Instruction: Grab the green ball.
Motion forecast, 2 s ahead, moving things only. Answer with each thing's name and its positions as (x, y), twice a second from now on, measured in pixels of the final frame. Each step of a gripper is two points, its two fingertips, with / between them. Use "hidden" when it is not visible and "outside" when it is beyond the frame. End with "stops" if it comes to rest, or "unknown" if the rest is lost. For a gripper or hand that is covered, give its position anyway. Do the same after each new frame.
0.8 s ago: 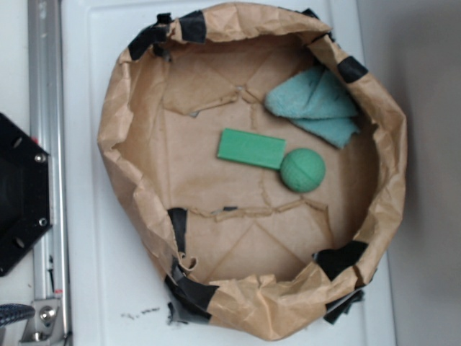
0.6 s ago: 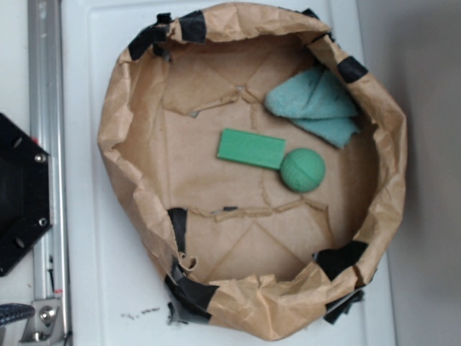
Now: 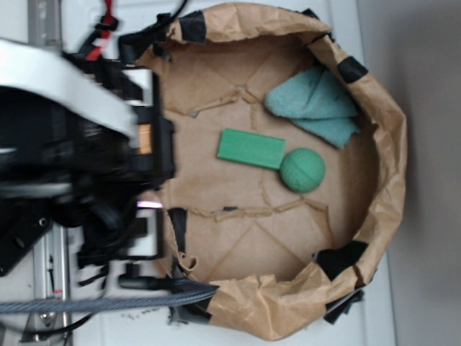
black robot gripper: (148, 107)/(150, 208) (272, 113)/(273, 208) (305, 128)/(305, 215) (305, 146)/(304, 196) (287, 136)/(285, 180)

